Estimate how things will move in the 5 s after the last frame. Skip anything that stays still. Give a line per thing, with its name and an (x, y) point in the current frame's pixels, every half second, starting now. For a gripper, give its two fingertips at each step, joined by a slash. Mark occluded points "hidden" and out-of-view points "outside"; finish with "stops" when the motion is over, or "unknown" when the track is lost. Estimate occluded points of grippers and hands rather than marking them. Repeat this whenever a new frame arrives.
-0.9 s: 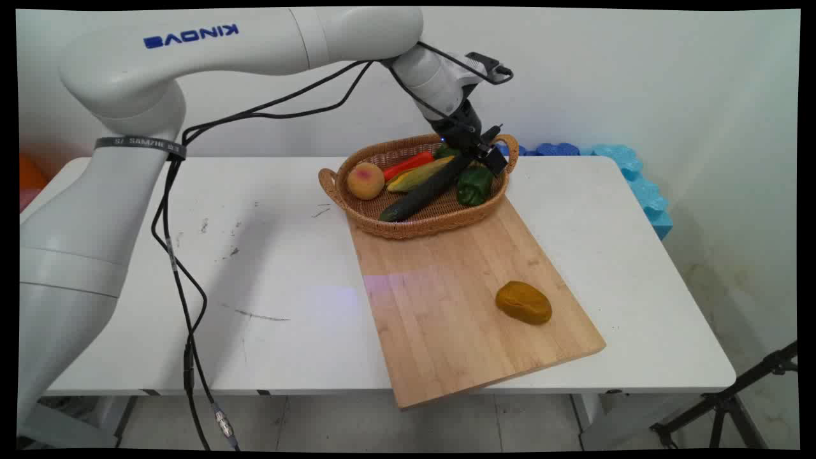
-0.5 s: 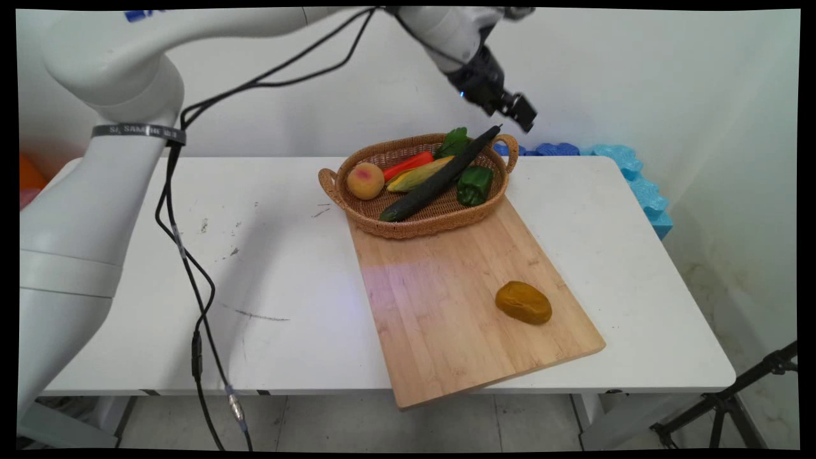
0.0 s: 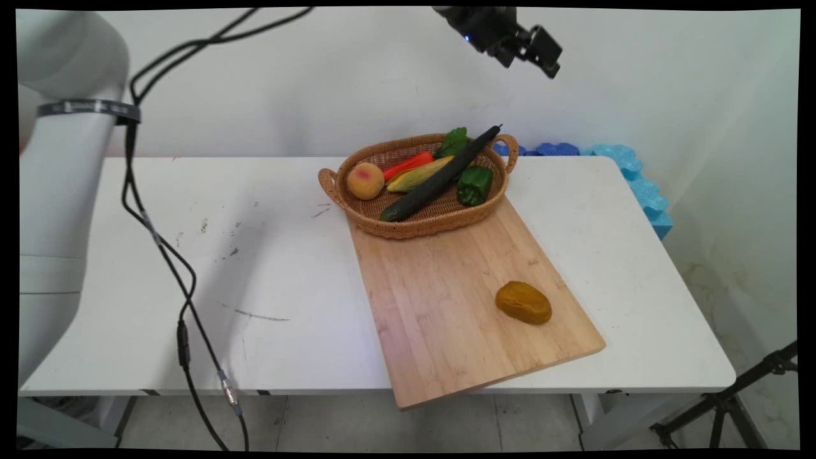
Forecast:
brown potato: (524, 302) (524, 302) (524, 302) (524, 302) (524, 302) (524, 302) (525, 303) (529, 296) (522, 267) (482, 223) (442, 178)
black two-finger gripper: (552, 75)/(513, 62) (617, 80)/(564, 65) (578, 195)/(547, 168) (537, 263)/(524, 240) (517, 300)/(519, 268) (515, 320)/(524, 280) (517, 326)/(525, 287) (521, 312)/(527, 284) (517, 284)/(521, 259) (482, 237)/(481, 215) (446, 189)/(442, 171)

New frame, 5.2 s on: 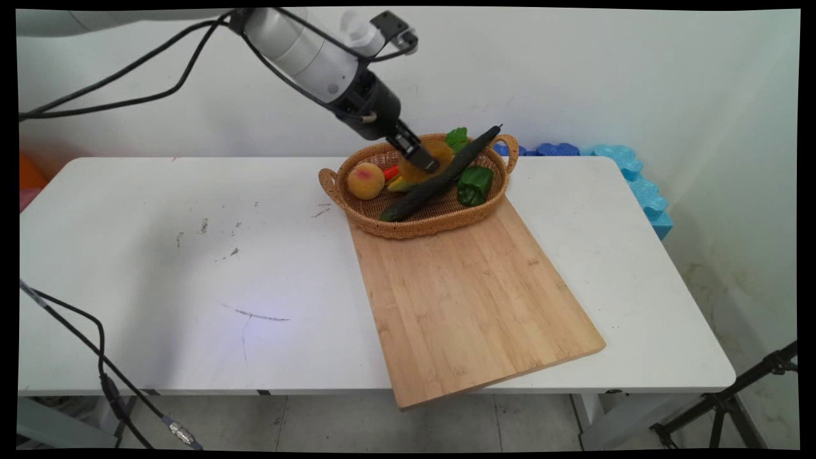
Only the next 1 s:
brown potato: (426, 161) (415, 176) (405, 190)
black two-finger gripper: (432, 170)/(426, 153) (423, 185)/(416, 168) (414, 198)/(408, 181)

